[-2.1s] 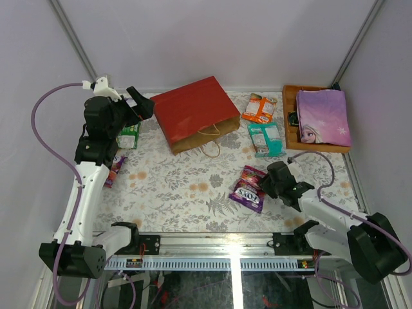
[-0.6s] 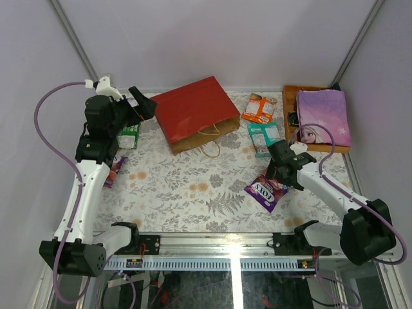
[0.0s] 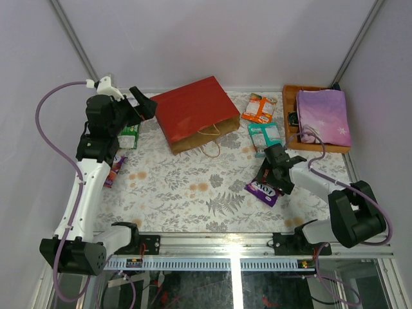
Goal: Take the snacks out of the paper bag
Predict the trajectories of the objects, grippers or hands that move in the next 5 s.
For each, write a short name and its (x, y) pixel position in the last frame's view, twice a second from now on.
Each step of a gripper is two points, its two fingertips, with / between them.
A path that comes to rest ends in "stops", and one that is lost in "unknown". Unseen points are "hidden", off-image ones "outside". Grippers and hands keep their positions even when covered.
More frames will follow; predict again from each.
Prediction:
purple Fox's candy bag: (268, 186) (278, 176) (287, 172) (294, 170) (295, 170) (295, 169) (305, 172) (311, 173) stops
robot's left gripper: (137, 108)/(157, 102) (137, 109)/(157, 102) (138, 109)/(158, 102) (139, 109)/(159, 103) (140, 109)/(160, 103) (140, 110)/(160, 103) (140, 110)/(160, 103) (141, 110)/(161, 104) (142, 111)/(161, 104) (145, 110)/(164, 104) (157, 110)/(175, 107)
robot's right gripper: (261, 181)/(280, 191) (275, 170)/(291, 185) (298, 161)/(307, 180) (312, 170)/(317, 191) (300, 156)/(311, 175) (295, 162)/(307, 177) (303, 166)/(312, 185) (311, 168)/(317, 188) (314, 167)/(317, 187) (310, 153)/(312, 176) (265, 151)/(276, 170)

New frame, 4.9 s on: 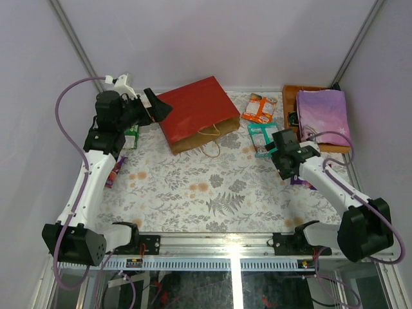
robot's left gripper: (155, 110)/(173, 106) (166, 111)/(184, 109) (175, 119)/(194, 120) (180, 128)/(198, 132) (182, 121)/(200, 124) (189, 119)/(206, 125) (192, 113)/(208, 121) (202, 114)/(216, 121) (207, 123)/(223, 133) (207, 122)/(223, 134) (212, 130)/(229, 135)
robot's right gripper: (270, 151)/(280, 170) (243, 146)/(257, 162) (238, 133)/(253, 147) (235, 134)/(251, 146) (235, 134)/(251, 146) (235, 136)/(252, 147) (236, 139)/(253, 149) (237, 141)/(255, 151) (239, 142)/(257, 153) (242, 144)/(260, 155) (244, 144)/(260, 155)

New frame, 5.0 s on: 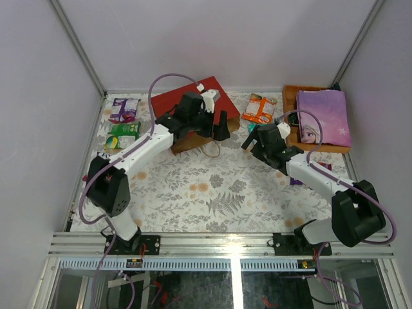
robot's left gripper: (211, 129)/(229, 134) (162, 114)/(185, 110) (184, 126)/(207, 126) (201, 136)/(224, 144) (200, 134)/(219, 146) (202, 124)/(202, 124) (202, 104)/(202, 104) (204, 110)/(204, 110) (206, 110)/(206, 110) (207, 111)/(207, 111) (199, 110)/(199, 110)
robot's right gripper: (244, 144)/(261, 155) (245, 143)/(262, 155) (245, 144)/(262, 156) (246, 146)/(263, 157) (244, 146)/(260, 156) (244, 148)/(260, 158) (229, 140)/(236, 151) (210, 113)/(212, 125) (213, 113)/(217, 125) (213, 116)/(213, 116) (214, 125)/(214, 125)

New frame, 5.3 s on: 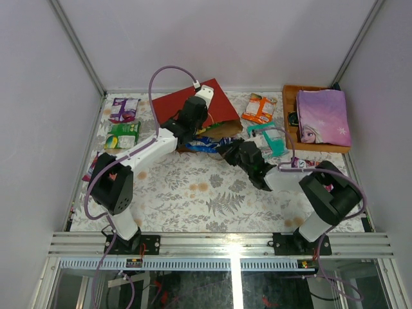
blue Doritos bag: (206, 142) (208, 170) (210, 192) (209, 192) (200, 191) (188, 188) (182, 185) stops
yellow M&M's packet: hidden hidden (257, 170) (257, 170) (257, 170) (257, 170) hidden hidden (257, 170) (258, 174) (259, 184)
robot's left gripper: (195, 115)/(195, 115) (194, 115)/(194, 115) (194, 115)/(194, 115) (193, 115)/(193, 115) (193, 116)/(193, 116) (187, 114)/(187, 114) (186, 115)/(186, 115) (184, 118)/(184, 118) stops
robot's right gripper: (217, 148)/(217, 148) (230, 183)/(230, 183) (225, 209)/(243, 204) (219, 180)/(239, 173) (193, 205)/(208, 194) (166, 195)/(181, 185) (182, 191)/(198, 179) (239, 157)/(260, 159) (243, 164)/(259, 165) (245, 170)/(259, 172) (246, 180)/(259, 184)

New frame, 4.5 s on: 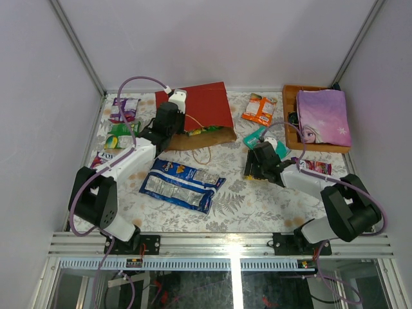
yellow M&M's packet: (258, 174) (259, 185) (256, 194) stops
yellow-green candy bag: (204, 127) (204, 127) (204, 127) (204, 127) (204, 127) (204, 127) (204, 127) (204, 129) (212, 148) (240, 151) (262, 151)
robot's left gripper: (182, 120)/(182, 120) (182, 121)/(182, 121) (183, 121)/(183, 121) (184, 119)/(184, 119) (186, 121)/(186, 121) (185, 121)/(185, 121) (186, 120)/(186, 120) (186, 120)/(186, 120) (186, 122)/(187, 122) (177, 120)/(197, 123) (190, 161)/(210, 162)
robot's right gripper: (245, 171)/(259, 173) (246, 181)/(259, 185) (240, 193)/(255, 196) (214, 164)/(233, 165) (195, 141)/(205, 150) (195, 130)/(200, 140) (199, 124)/(202, 134) (201, 130)/(201, 130) (214, 150)/(214, 150) (239, 147)/(239, 147) (264, 152)/(264, 152)

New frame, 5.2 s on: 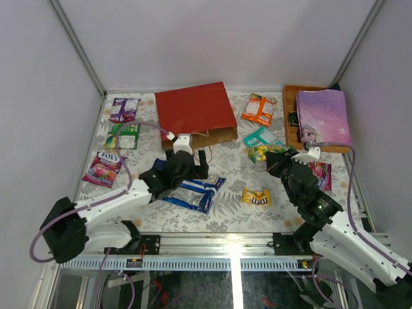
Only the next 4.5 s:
yellow-green candy bag: (267, 153) (270, 154) (272, 156) (272, 157) (270, 158) (260, 161) (242, 165) (232, 164) stops
robot's left gripper: (188, 167)/(208, 167) (207, 162)/(219, 166) (205, 162)/(211, 163) (208, 158)/(213, 159) (213, 159)/(213, 159) (209, 150)/(209, 150) (207, 137)/(207, 137) (202, 133)/(204, 133) (187, 138)/(203, 139) (185, 117)/(202, 117)
robot's right gripper: (267, 152)/(267, 152) (270, 153)/(270, 153) (272, 156)/(272, 156) (272, 156)/(272, 156) (270, 156)/(270, 156) (257, 160)/(257, 160) (241, 163)/(241, 163) (234, 161)/(234, 161) (229, 159)/(243, 163) (230, 151)/(246, 154)

